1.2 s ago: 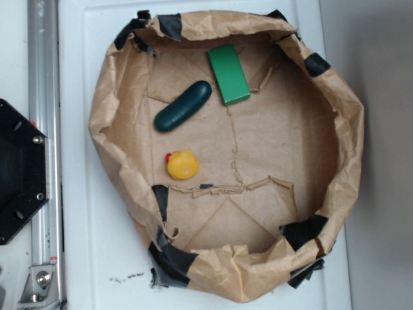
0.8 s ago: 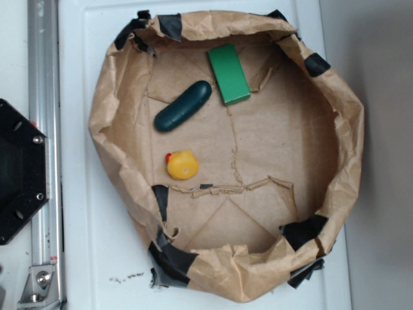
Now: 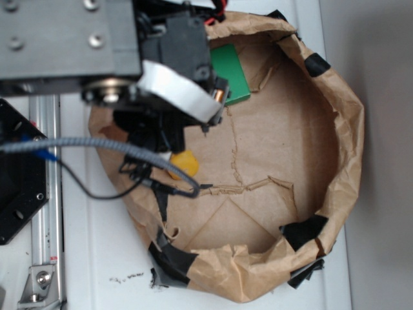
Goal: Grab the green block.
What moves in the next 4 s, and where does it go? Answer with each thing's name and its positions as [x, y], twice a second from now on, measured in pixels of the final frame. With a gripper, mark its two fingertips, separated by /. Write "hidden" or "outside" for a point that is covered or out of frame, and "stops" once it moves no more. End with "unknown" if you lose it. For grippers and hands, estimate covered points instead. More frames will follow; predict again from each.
green block: [228, 74] [228, 74] [228, 74] hidden hidden hidden hidden hidden [168, 67]
yellow rubber duck: [182, 165] [182, 165] [182, 165] [182, 165] [182, 165] [186, 158] [185, 138] [187, 139] [191, 147]
black robot gripper: [165, 155]/[174, 108] [179, 138]/[193, 90] [193, 121]/[211, 72] [201, 115]/[220, 66] [205, 117]/[223, 68] [208, 117]/[226, 69] [208, 112]/[222, 68] [197, 108]/[209, 63] [187, 105]/[197, 59]

